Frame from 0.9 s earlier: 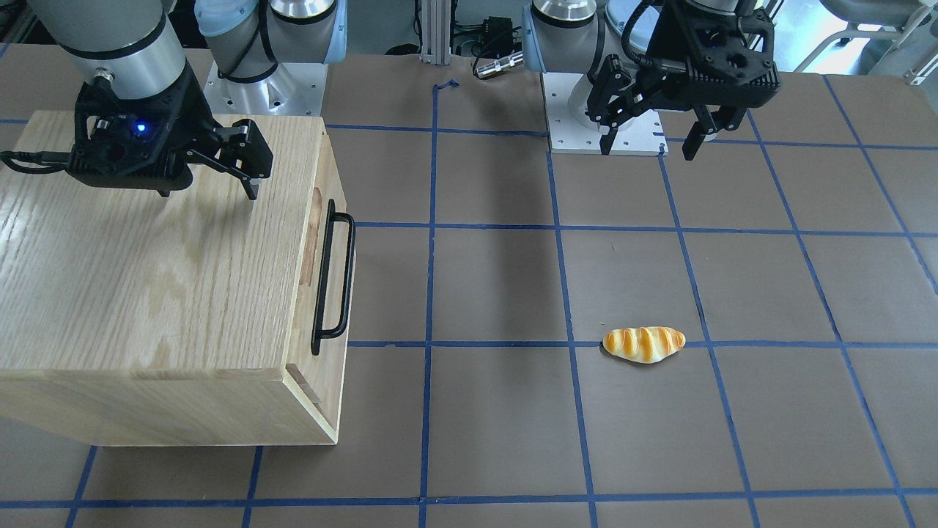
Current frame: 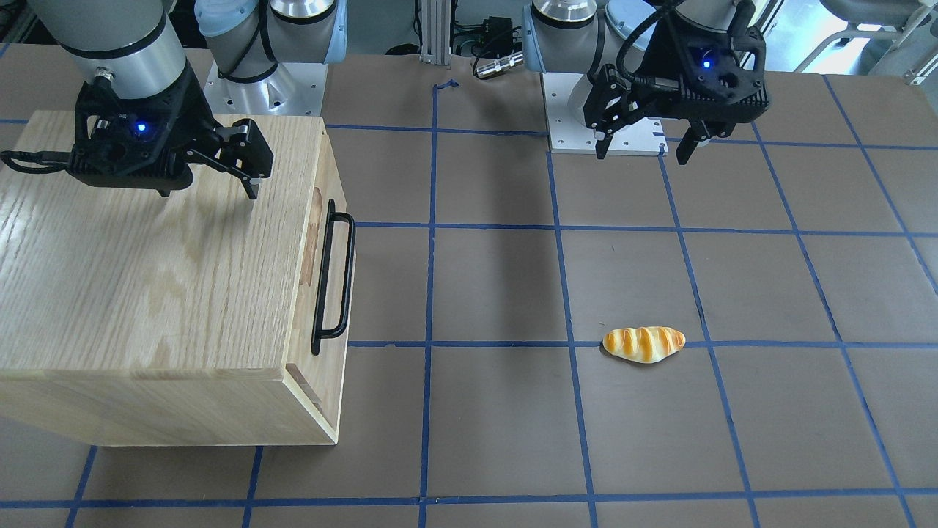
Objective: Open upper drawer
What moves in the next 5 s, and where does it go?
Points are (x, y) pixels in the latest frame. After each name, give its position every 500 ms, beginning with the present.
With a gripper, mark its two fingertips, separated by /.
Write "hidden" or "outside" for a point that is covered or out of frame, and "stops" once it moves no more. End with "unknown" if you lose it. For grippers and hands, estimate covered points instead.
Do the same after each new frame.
wooden upper drawer with black handle: (217, 270) (217, 270) (217, 270) (217, 270) (217, 270) (217, 270) (217, 270) (217, 270) (227, 270) (249, 270) (272, 270)
robot's left gripper: (676, 160)/(602, 155) (668, 172)/(596, 168) (588, 240)/(523, 237) (470, 277)/(408, 280) (431, 278)/(370, 282) (409, 271)/(347, 272) (399, 274)/(338, 273) (397, 278)/(335, 277) (405, 283)/(343, 279) (427, 286)/(365, 280) (458, 297)/(396, 292)

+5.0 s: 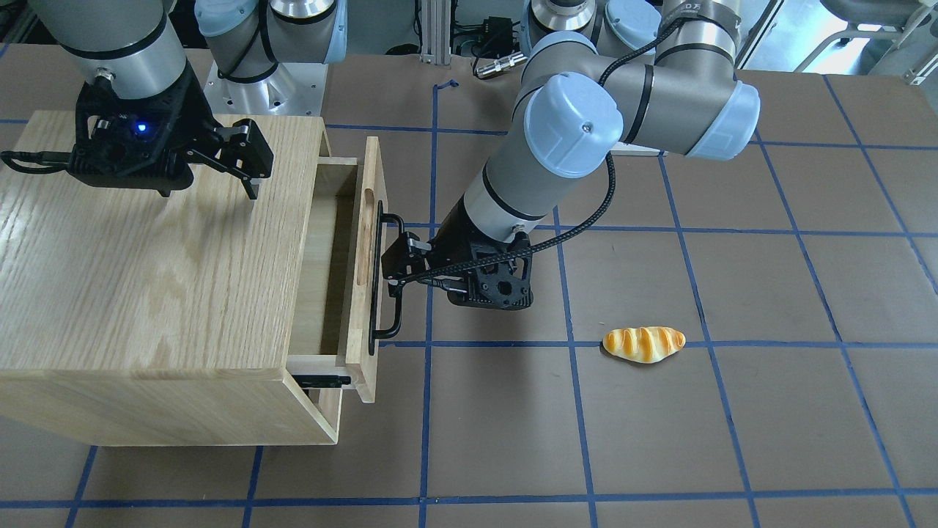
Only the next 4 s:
wooden upper drawer with black handle: (270, 270) (302, 270) (331, 270) (354, 270) (372, 270) (378, 270) stops
robot's left gripper: (456, 297)/(394, 292) (486, 304)/(425, 300) (508, 308)/(449, 305) (531, 307)/(472, 305) (554, 295)/(495, 293) (601, 274)/(541, 271) (691, 189)/(621, 186) (709, 166)/(635, 164) (696, 175)/(621, 172)

